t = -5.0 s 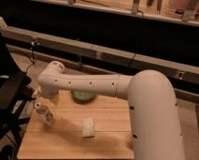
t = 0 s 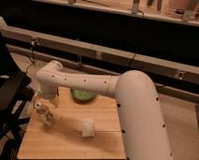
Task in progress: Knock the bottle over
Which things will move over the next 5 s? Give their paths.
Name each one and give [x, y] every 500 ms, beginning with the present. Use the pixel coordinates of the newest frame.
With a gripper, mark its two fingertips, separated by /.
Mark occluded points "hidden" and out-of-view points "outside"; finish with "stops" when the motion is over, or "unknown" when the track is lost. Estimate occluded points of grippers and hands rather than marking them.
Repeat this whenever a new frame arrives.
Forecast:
robot's right gripper: [56, 107]/[34, 101] [56, 108]/[34, 102] [56, 109]/[34, 103] [56, 110]/[34, 104] [57, 111]/[35, 106] [58, 112]/[36, 107] [58, 113]/[36, 108] [59, 113]/[36, 108] [58, 114]/[38, 109] [59, 114]/[38, 110] [60, 115]/[40, 110]

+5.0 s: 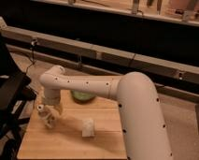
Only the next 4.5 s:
small plastic bottle with white cap: [47, 116] [47, 117] [47, 117] [48, 118] [48, 118] [48, 119] [48, 119] stops
robot's right gripper: [60, 115]/[40, 110] [60, 116]/[40, 111] [58, 116]/[43, 113] [55, 116]/[46, 113] [52, 114]/[49, 113] stops

